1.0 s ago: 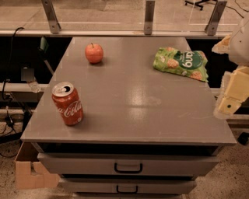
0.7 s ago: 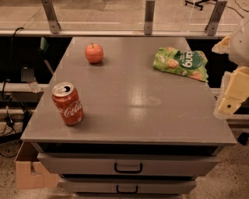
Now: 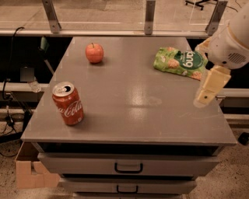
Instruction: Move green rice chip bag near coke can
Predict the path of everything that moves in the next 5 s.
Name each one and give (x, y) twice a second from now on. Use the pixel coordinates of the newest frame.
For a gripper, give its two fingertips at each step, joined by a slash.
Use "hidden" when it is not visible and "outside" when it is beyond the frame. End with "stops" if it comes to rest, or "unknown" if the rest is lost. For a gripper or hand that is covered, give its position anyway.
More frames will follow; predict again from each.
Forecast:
green rice chip bag: (181, 63) (181, 63) (181, 63) (181, 63) (182, 63) (181, 62) (180, 61) (177, 56) (172, 60) (159, 72) (143, 88)
robot gripper: (198, 105)/(196, 49) (181, 90)/(182, 42) (174, 81)/(177, 39) (171, 76)/(176, 40) (171, 71)/(174, 47) (171, 67)/(173, 51) (171, 64)/(172, 50) (168, 60)/(168, 44) (164, 64)/(163, 48) (153, 78)/(149, 60) (139, 93)/(131, 75)

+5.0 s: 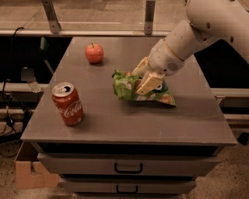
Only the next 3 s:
green rice chip bag: (143, 88) (134, 97) (129, 101) (126, 104) (124, 107) stops
robot gripper: (139, 93)/(131, 75) (130, 102)/(122, 84) (125, 107)/(116, 89) (122, 110)/(113, 92) (121, 118)/(109, 94) (132, 117)/(112, 76) (138, 103)/(123, 56)

